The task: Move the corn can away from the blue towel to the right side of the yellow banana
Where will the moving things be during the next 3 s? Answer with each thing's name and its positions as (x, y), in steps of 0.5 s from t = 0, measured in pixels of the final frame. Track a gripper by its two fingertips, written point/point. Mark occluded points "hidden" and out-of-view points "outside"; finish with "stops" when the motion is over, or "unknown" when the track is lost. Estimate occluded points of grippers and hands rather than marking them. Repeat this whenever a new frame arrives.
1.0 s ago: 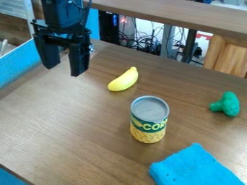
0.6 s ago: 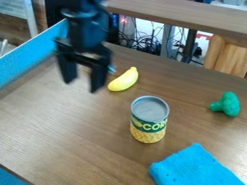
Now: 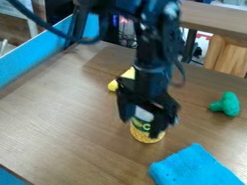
green and yellow corn can: (149, 119) (149, 119) (149, 119) (153, 111) (160, 97) (156, 82) (156, 82)
black robot gripper: (125, 121)/(153, 138) (124, 139)/(152, 159) (121, 138)/(147, 158) (124, 127)/(148, 145) (131, 109)/(154, 123) (124, 94)/(145, 106) (115, 96)/(139, 109)

